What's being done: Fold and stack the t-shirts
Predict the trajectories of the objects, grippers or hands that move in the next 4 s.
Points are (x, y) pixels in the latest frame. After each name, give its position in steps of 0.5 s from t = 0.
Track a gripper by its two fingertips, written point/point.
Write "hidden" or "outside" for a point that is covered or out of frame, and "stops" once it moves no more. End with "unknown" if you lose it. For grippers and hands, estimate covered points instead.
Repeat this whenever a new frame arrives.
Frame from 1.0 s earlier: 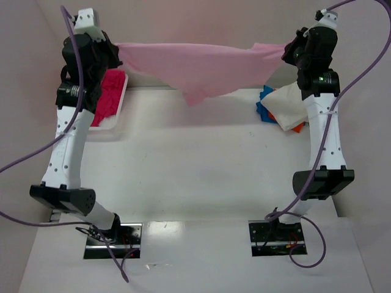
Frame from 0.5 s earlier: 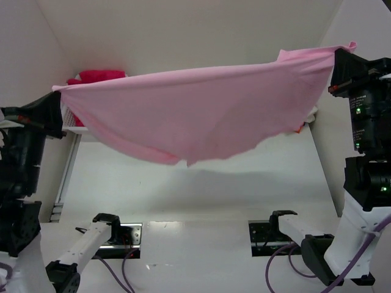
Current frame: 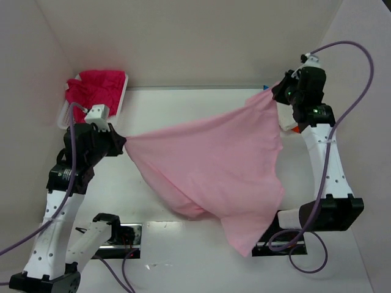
pink t-shirt: (221, 165) (205, 146) (209, 140) (205, 153) (204, 153) (204, 153) (204, 153) (204, 153) (205, 143)
robot's left gripper: (125, 138)/(125, 138) (129, 123)/(129, 123) (134, 124)/(134, 124) (137, 155)/(154, 154) (157, 155)/(172, 155) (164, 151)/(177, 149) (168, 153)/(176, 152) (172, 154)/(172, 154) (169, 126)/(169, 126)
robot's right gripper: (274, 88)/(274, 88) (265, 88)/(265, 88) (269, 88)/(269, 88) (266, 104)/(266, 104) (265, 108)/(265, 108) (264, 110)/(264, 110) (264, 111)/(264, 111) (264, 111)/(264, 111) (266, 108)/(266, 108)

